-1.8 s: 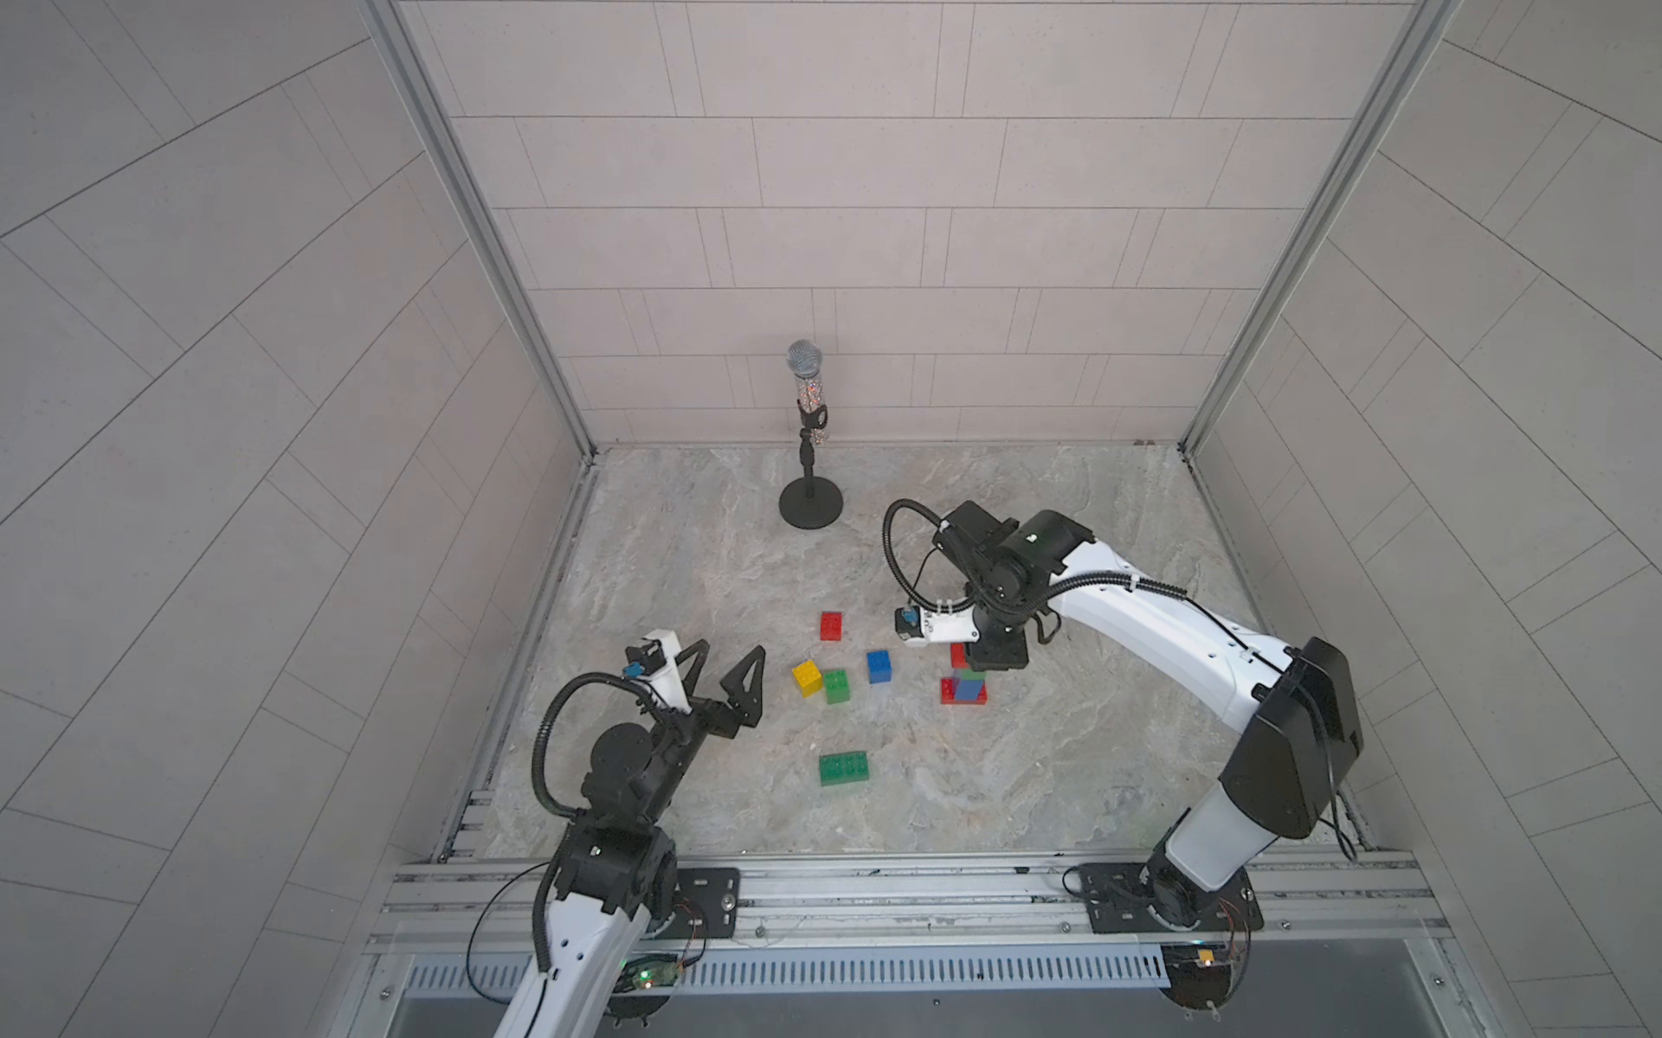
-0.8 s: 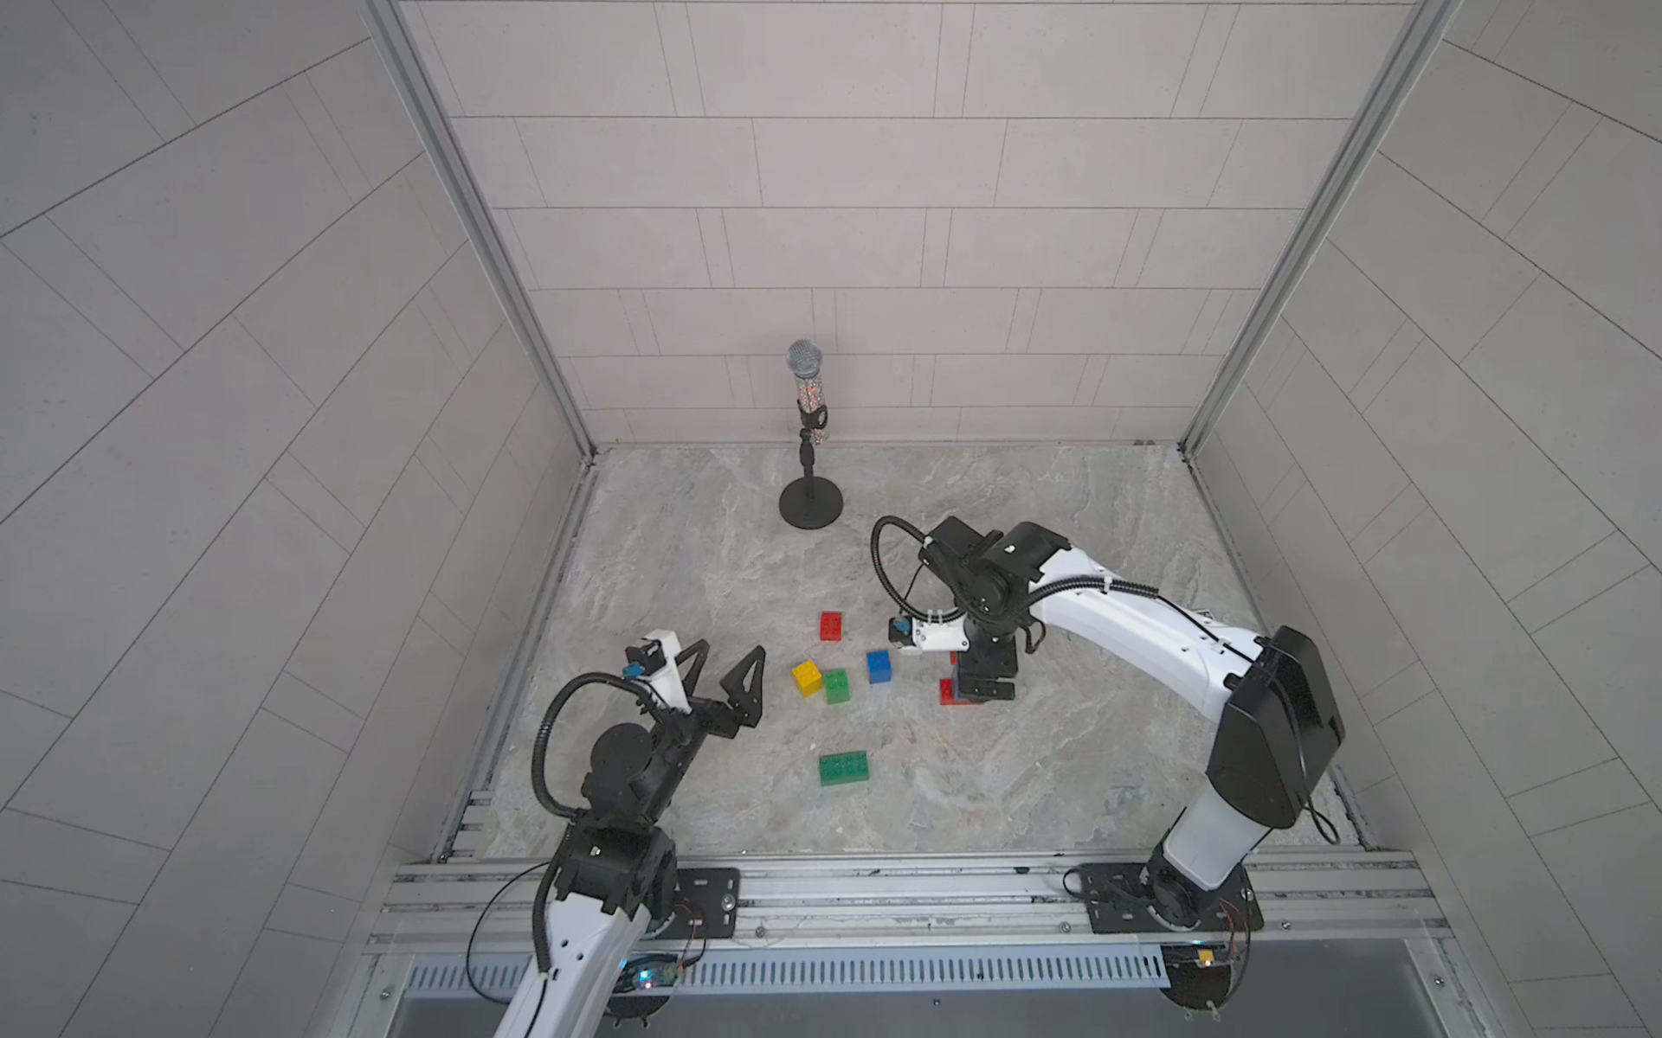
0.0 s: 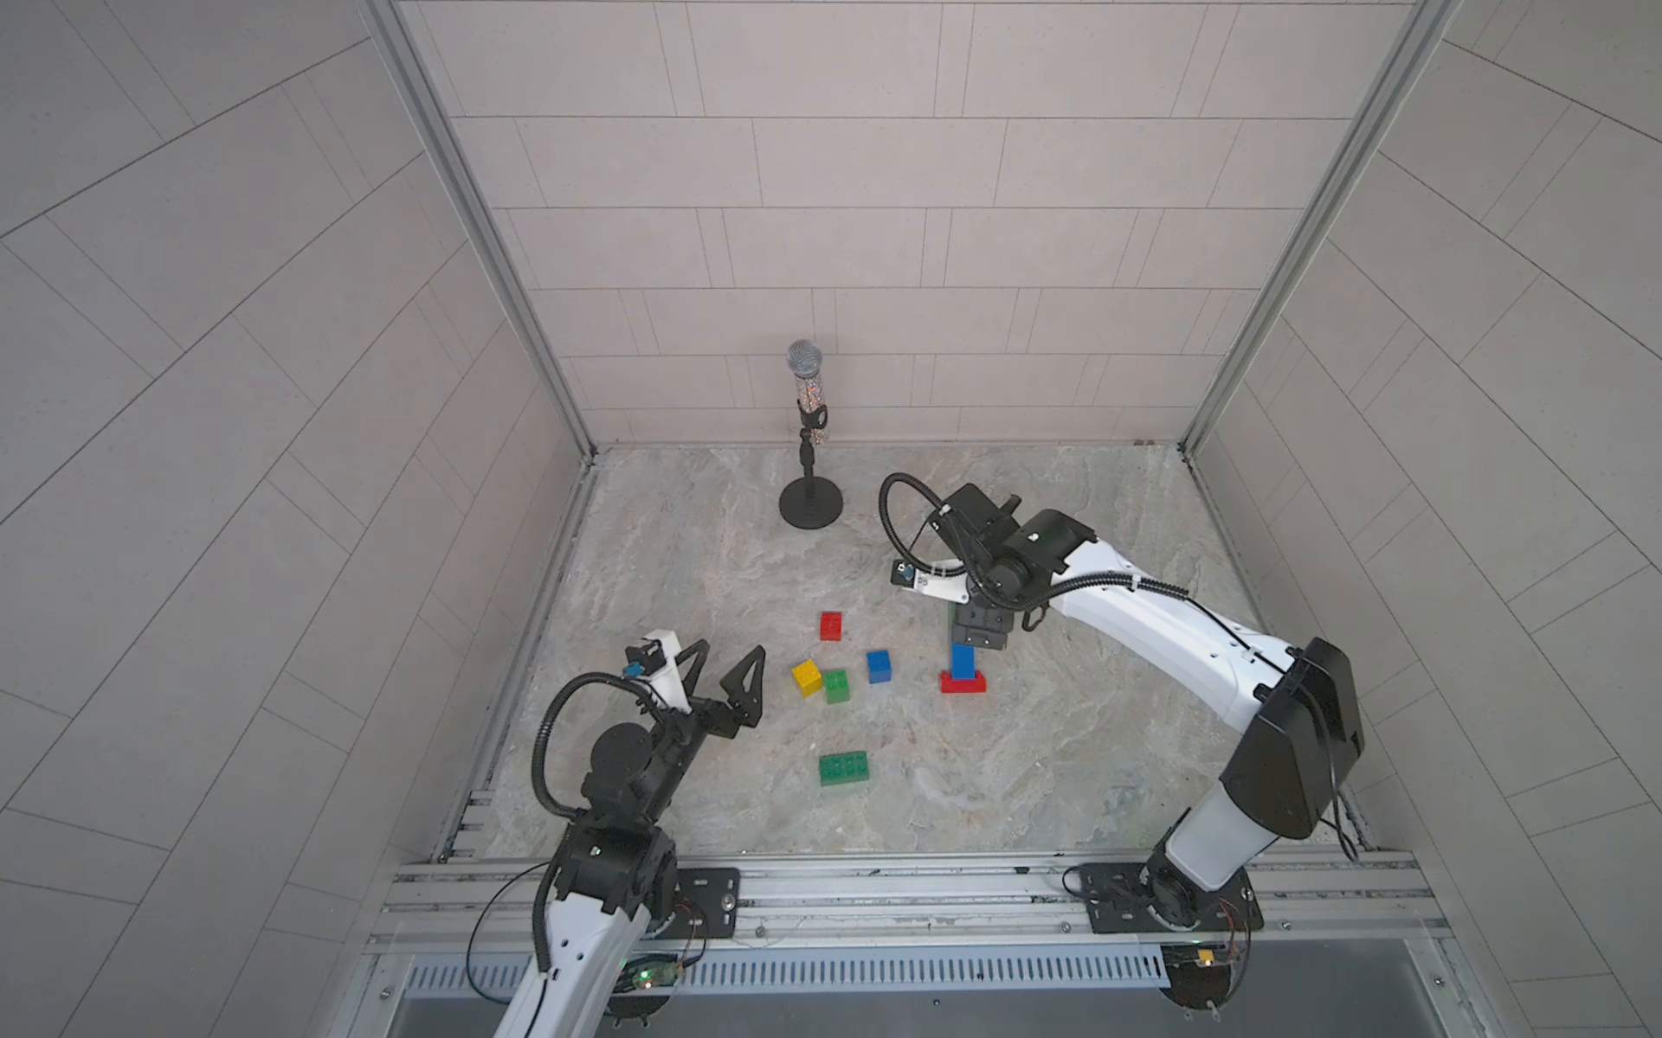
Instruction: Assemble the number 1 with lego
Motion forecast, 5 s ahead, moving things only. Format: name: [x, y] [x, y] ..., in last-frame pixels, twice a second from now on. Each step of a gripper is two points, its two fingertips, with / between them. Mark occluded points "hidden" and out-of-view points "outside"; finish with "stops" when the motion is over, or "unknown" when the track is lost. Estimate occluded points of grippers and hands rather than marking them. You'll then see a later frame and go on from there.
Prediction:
small blue lego brick: [878, 667] [878, 667] [878, 667] hidden hidden [862, 732] hidden hidden hidden hidden [836, 763]
right gripper: [953, 631]/[984, 636] [974, 584]/[1000, 607] [875, 657]/[901, 682] [862, 659]/[888, 682] [867, 659]/[888, 677] [857, 724]/[880, 742] [839, 776]/[867, 781] [836, 775]/[864, 780] [834, 770]/[862, 772] stops

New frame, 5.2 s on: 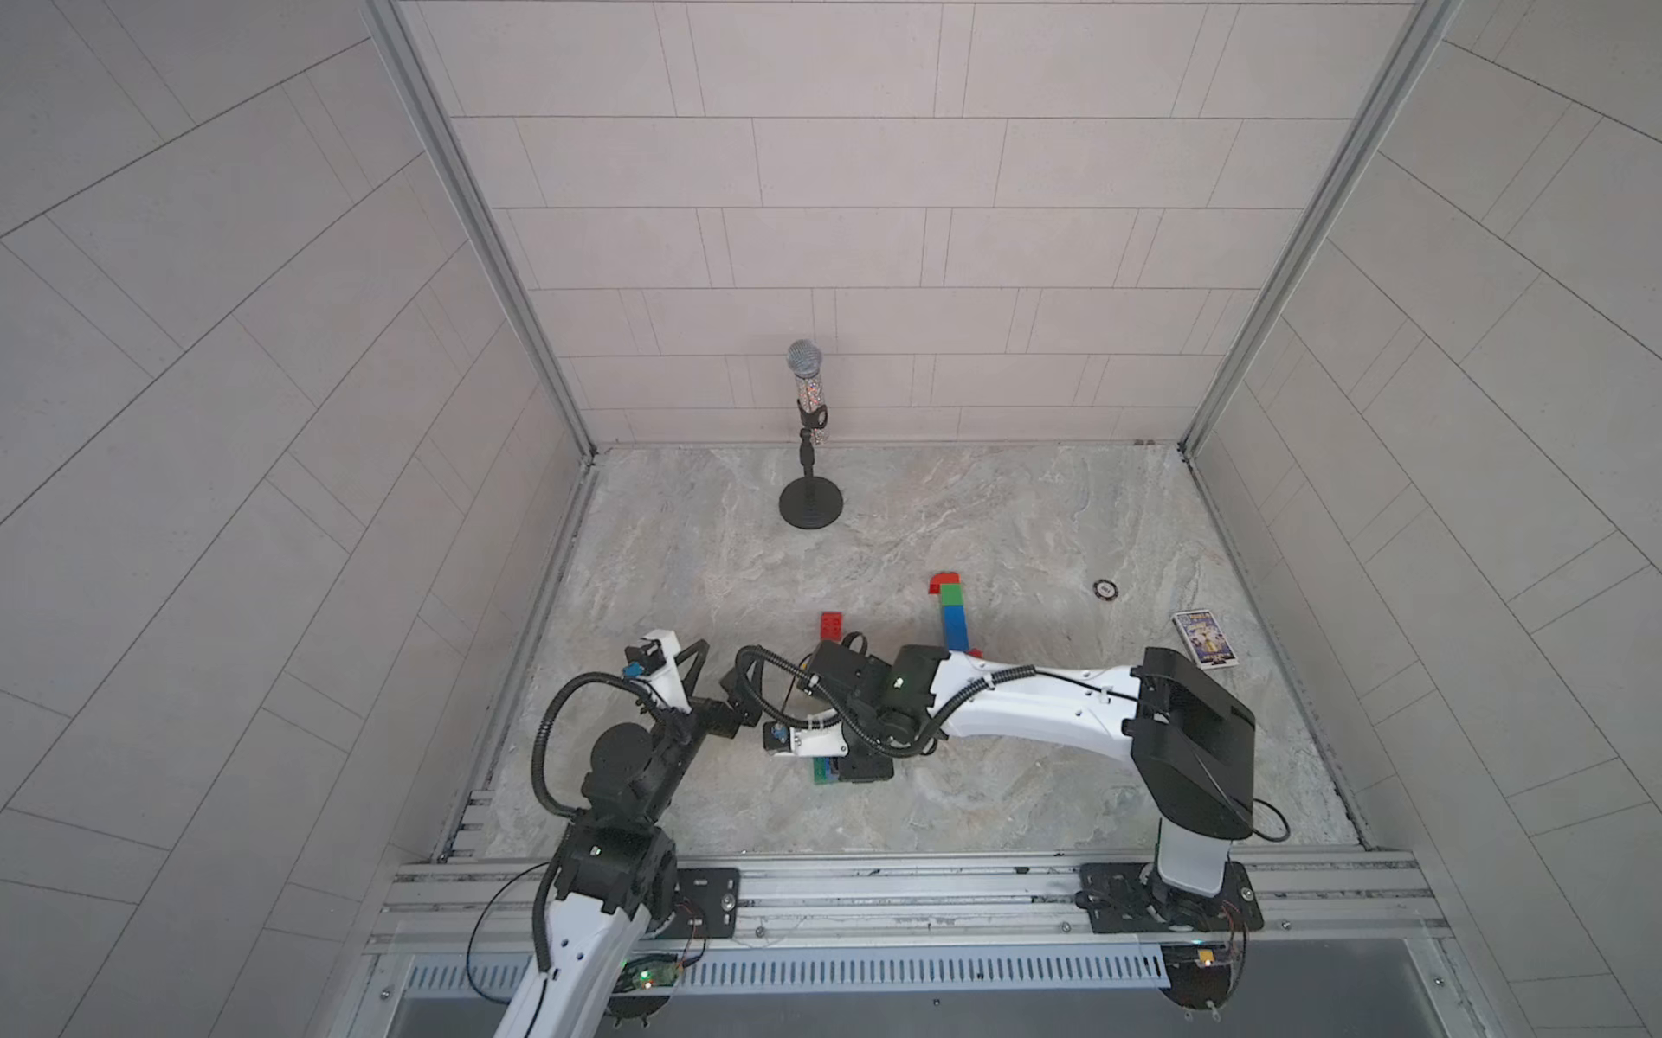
small green lego brick: hidden hidden hidden hidden hidden hidden hidden [876, 747] [855, 766] [841, 766] [838, 756]
right gripper: [826, 760]/[854, 760] [826, 748]/[858, 752] [823, 707]/[857, 724] [819, 675]/[848, 700] [821, 675]/[846, 697] [825, 677]/[847, 695] [841, 699]/[865, 714] [866, 749]/[895, 746] [845, 771]/[872, 759] [830, 773]/[856, 758] [827, 763]/[854, 750]

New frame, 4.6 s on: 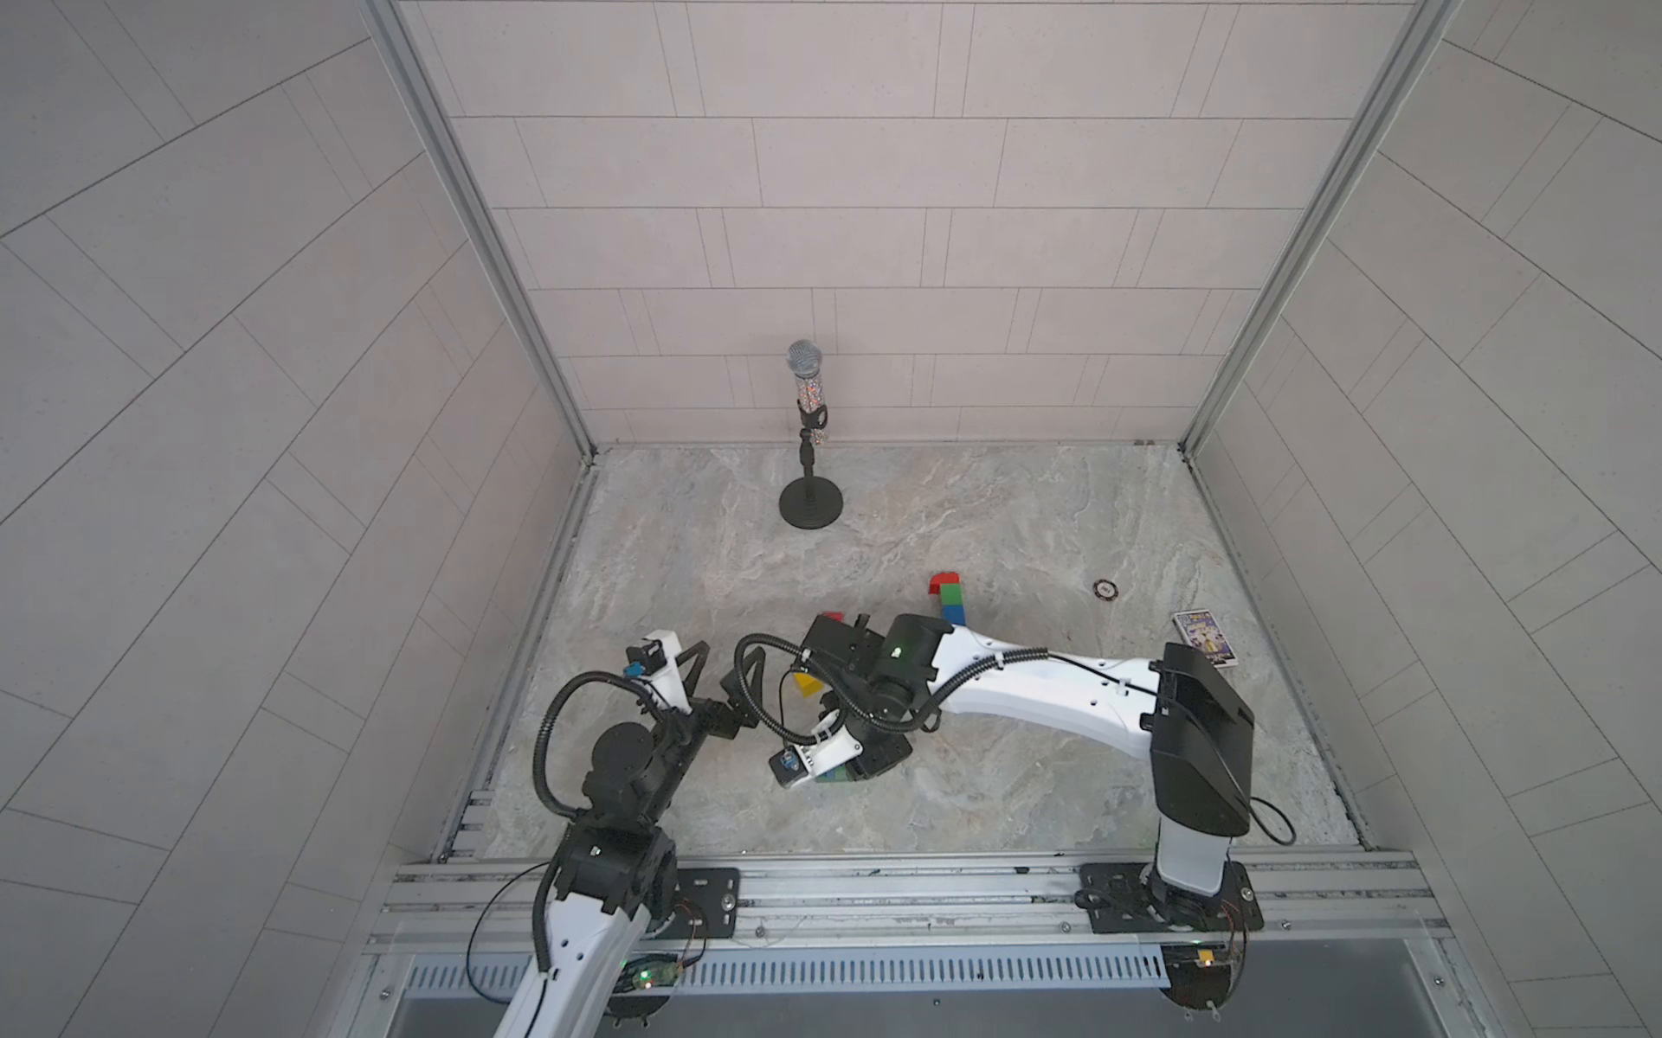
right gripper: [828, 771]/[854, 755] [827, 761]/[854, 748] [826, 753]/[854, 742] [826, 753]/[854, 742] [826, 753]/[854, 742] [823, 747]/[860, 747] [807, 662]/[840, 678] [796, 638]/[825, 663] [789, 658]/[817, 683] [793, 666]/[817, 683] [803, 663]/[828, 677]

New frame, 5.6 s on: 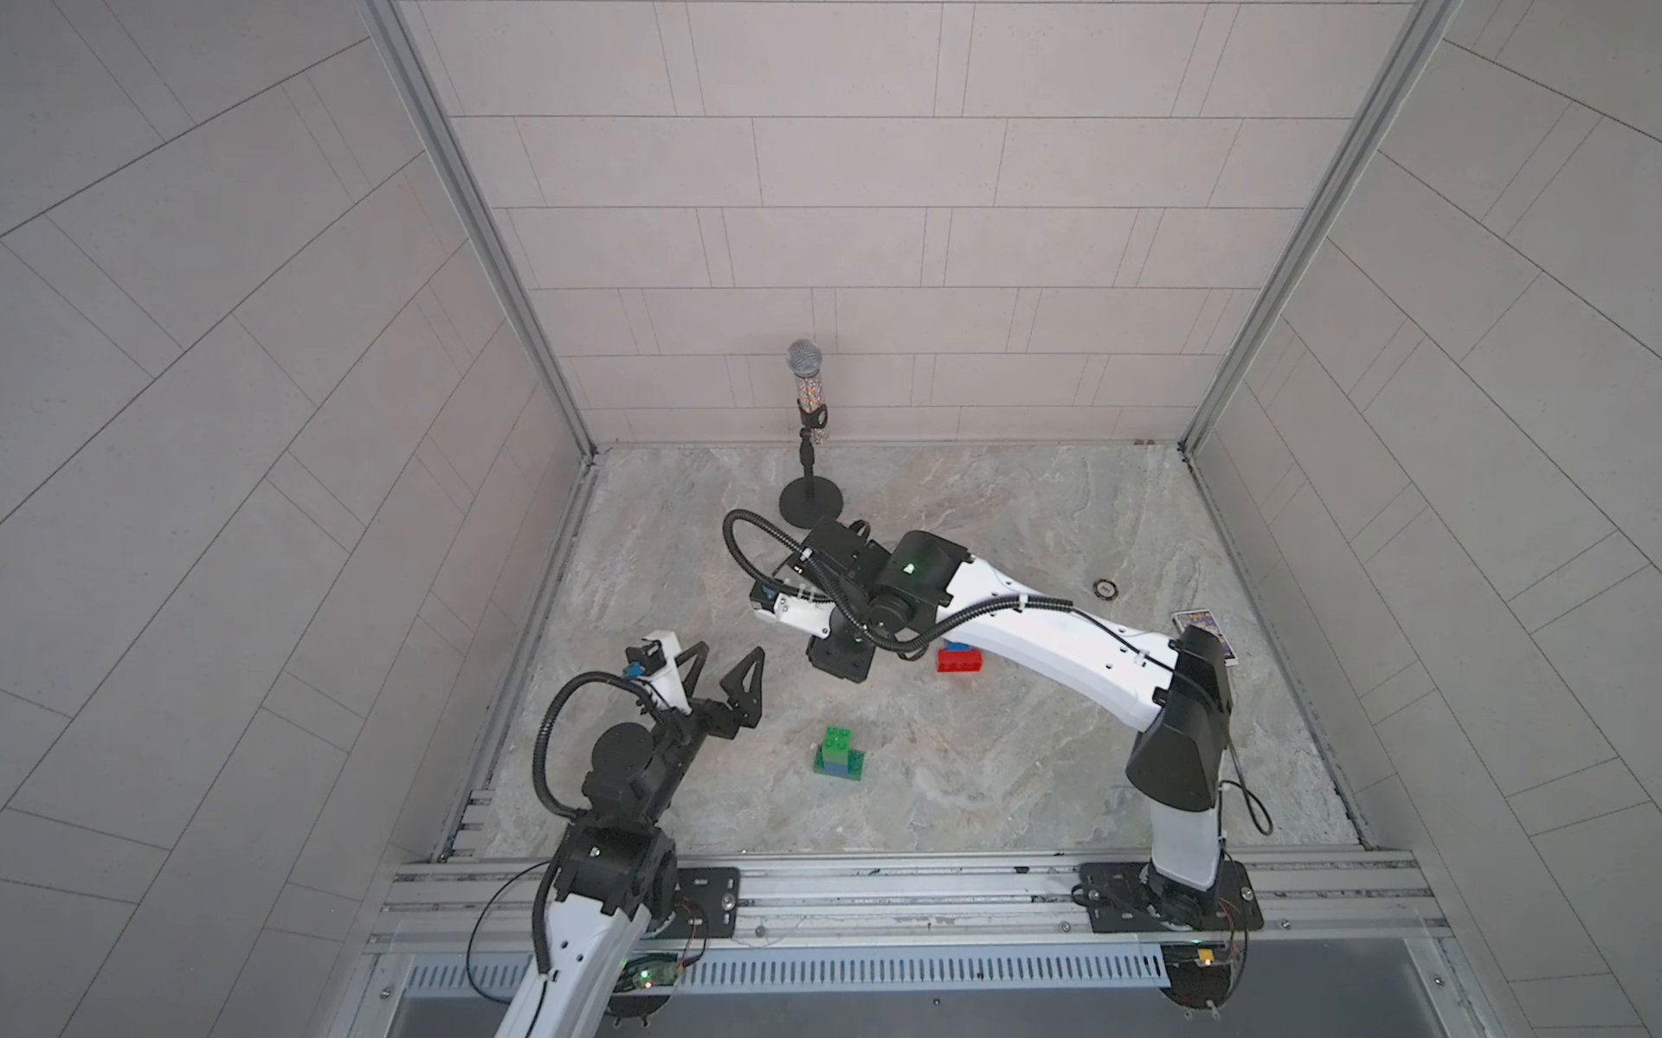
right gripper: [815, 659]/[841, 670] [820, 720]/[848, 726] [819, 733]/[848, 738] [818, 740]/[847, 745] [818, 741]/[847, 746] [815, 742]/[844, 745] [815, 745]/[844, 747] [803, 752]/[832, 752] stops

